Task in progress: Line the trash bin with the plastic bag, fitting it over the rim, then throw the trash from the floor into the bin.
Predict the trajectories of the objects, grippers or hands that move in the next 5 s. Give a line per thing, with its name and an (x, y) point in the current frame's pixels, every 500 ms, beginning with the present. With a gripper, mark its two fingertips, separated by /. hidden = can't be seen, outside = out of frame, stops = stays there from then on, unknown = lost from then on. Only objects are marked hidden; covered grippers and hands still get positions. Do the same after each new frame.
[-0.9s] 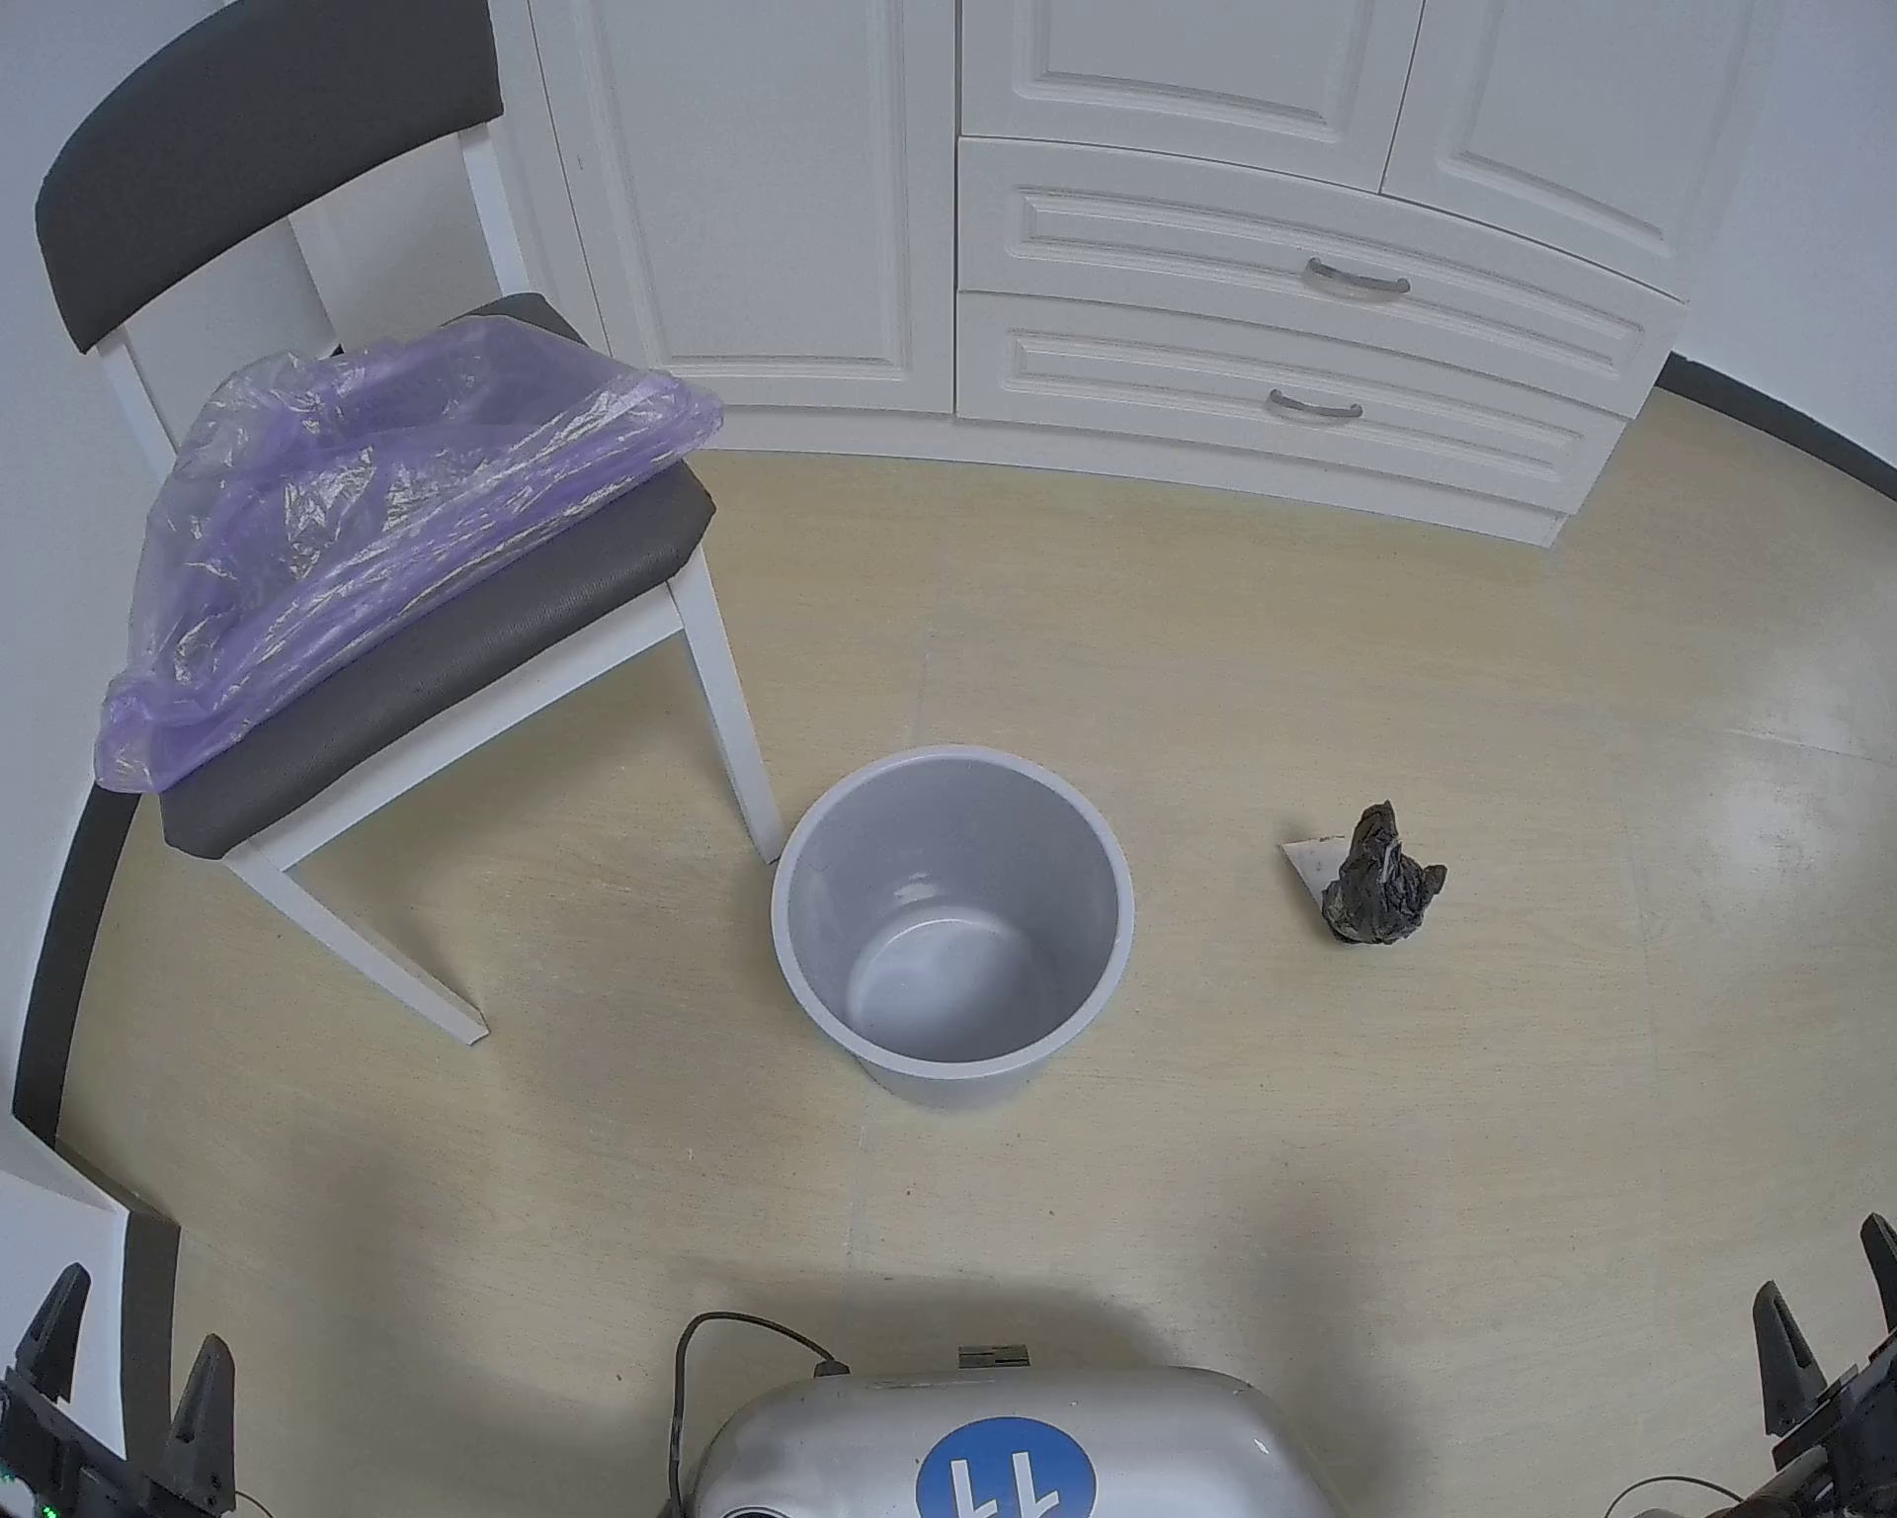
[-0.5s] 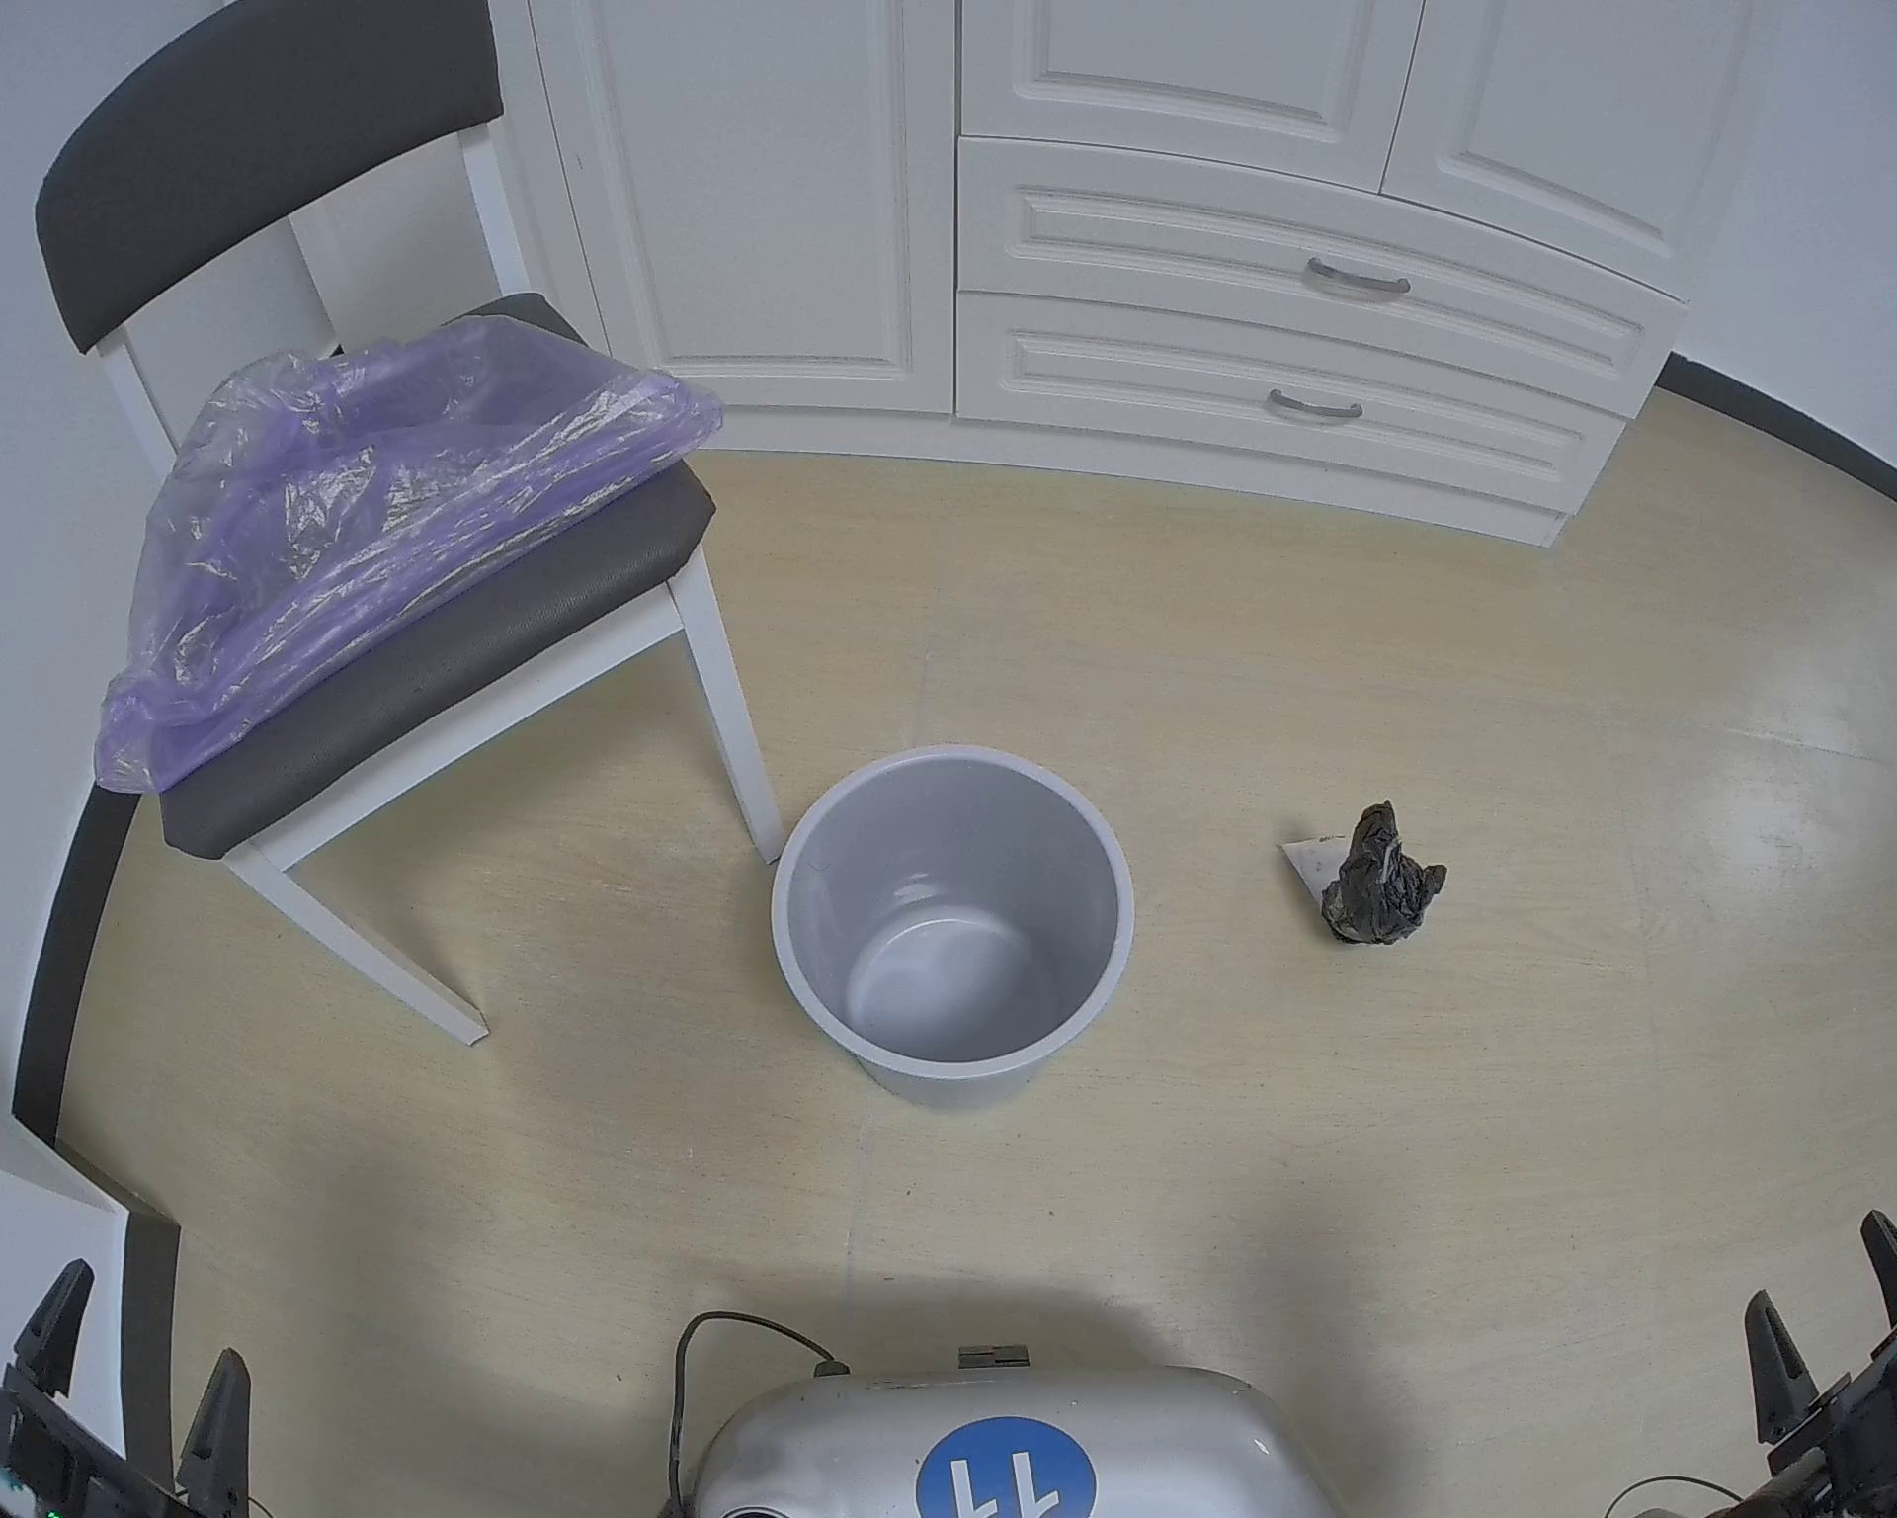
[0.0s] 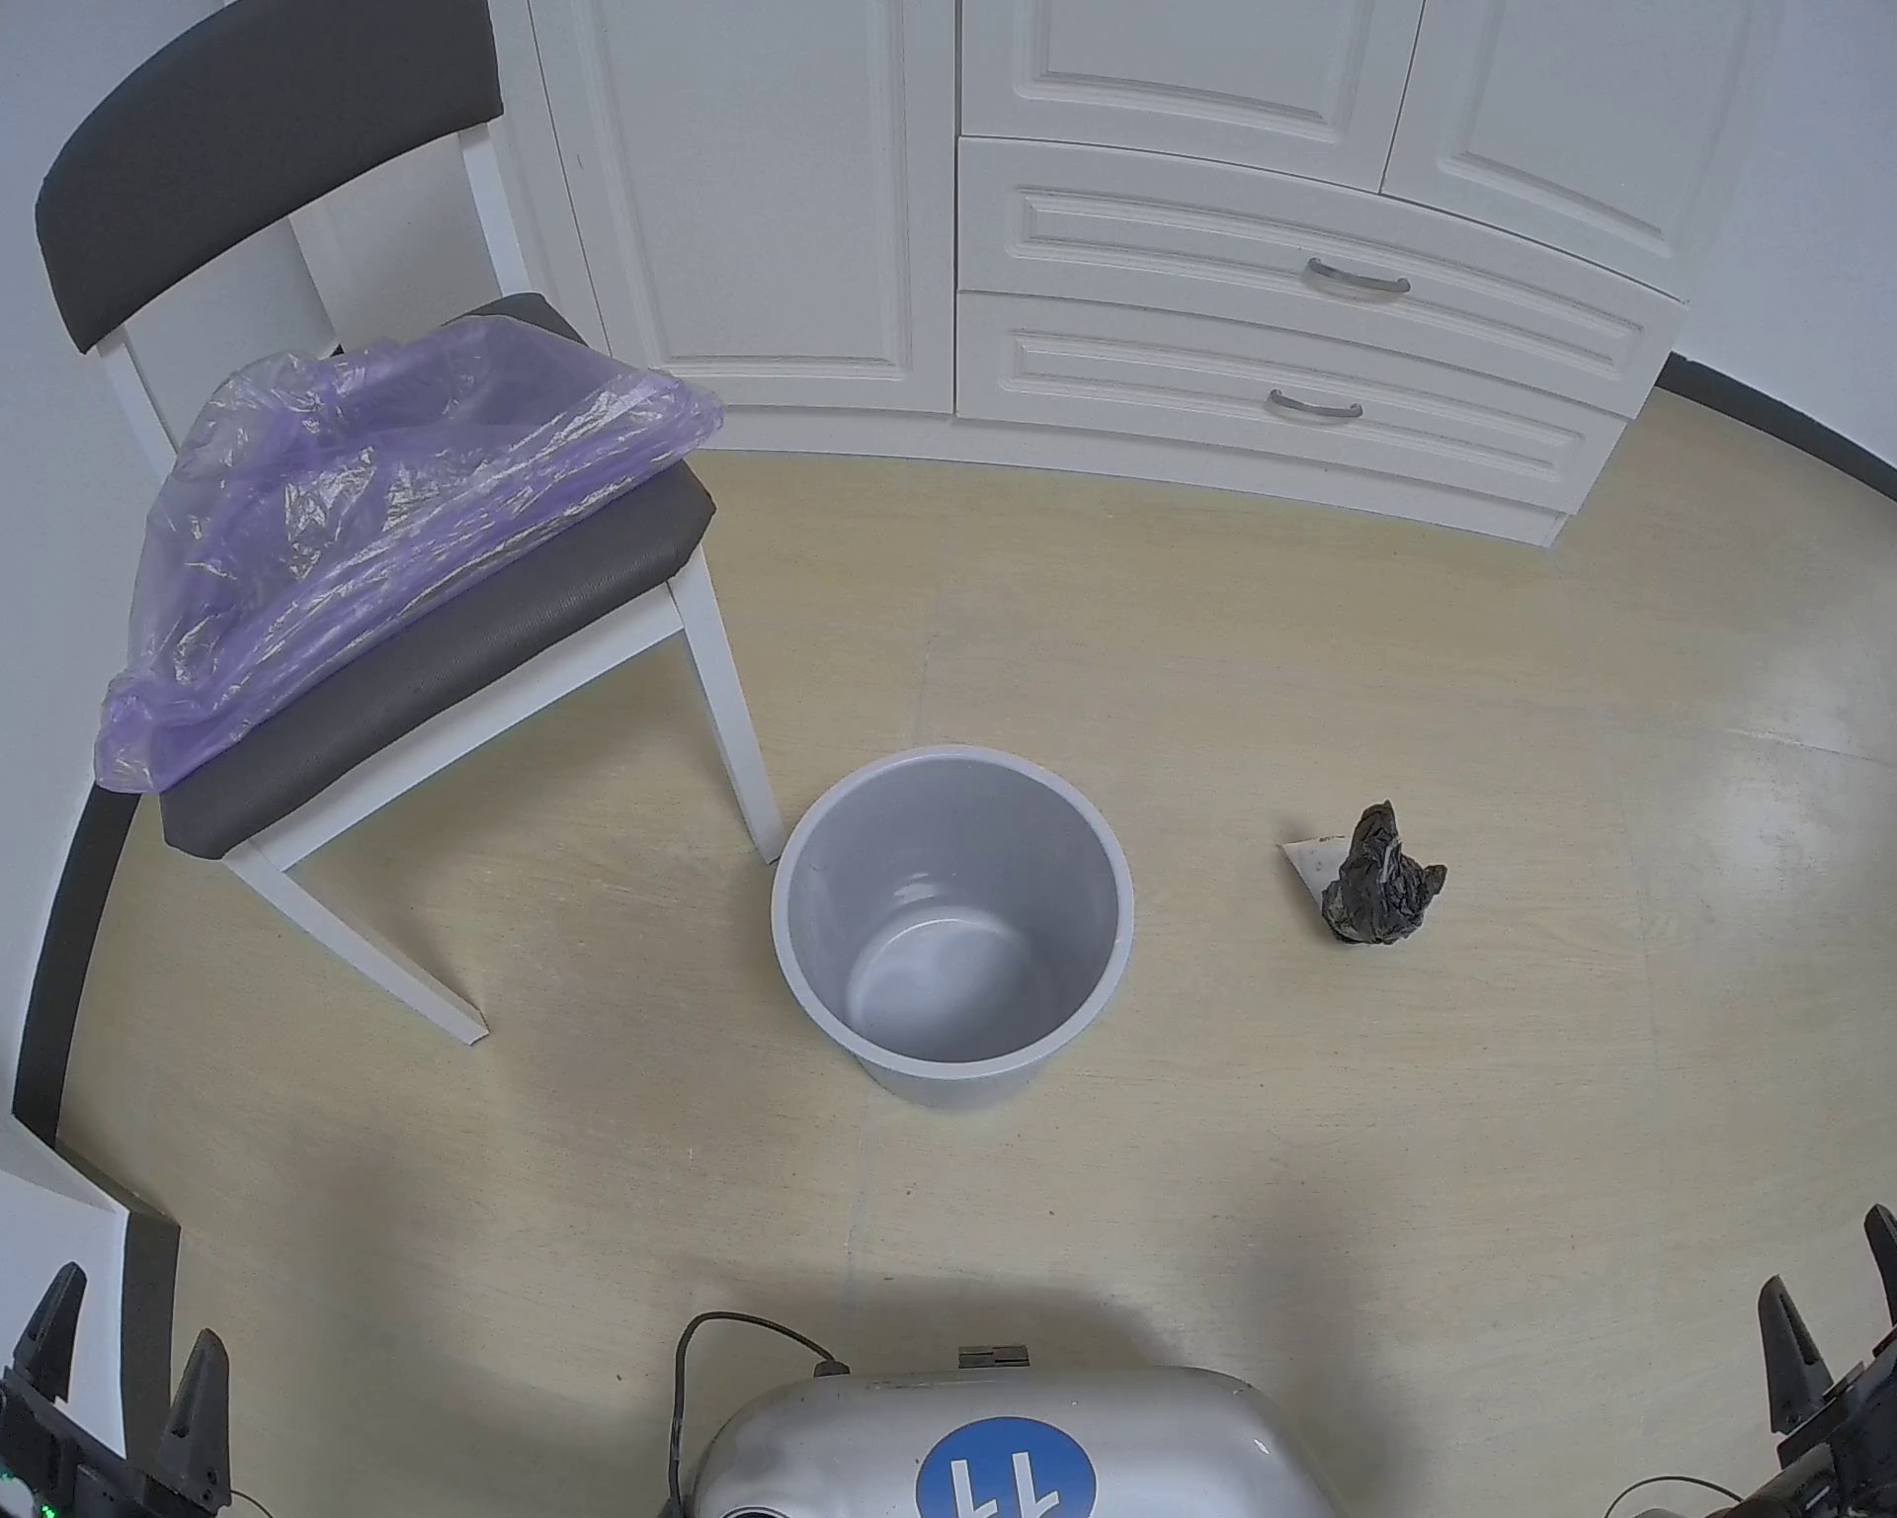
robot's left gripper: (81, 1272)/(210, 1333) (70, 1256)/(204, 1328) outside/(34, 1130) outside/(75, 901) outside/(93, 822) (5, 738)/(119, 767) (22, 704)/(133, 712) (25, 732)/(134, 740) (16, 685)/(124, 676) (17, 669)/(128, 656) (20, 669)/(133, 656)
robot's right gripper: (1773, 1285)/(1871, 1216) outside outside (1881, 560)/outside (1680, 565)/(1786, 629) (1661, 570)/(1769, 631) (1664, 568)/(1769, 631) (1667, 566)/(1771, 630) (1671, 560)/(1774, 625) (1686, 546)/(1782, 613) (1692, 543)/(1787, 611)

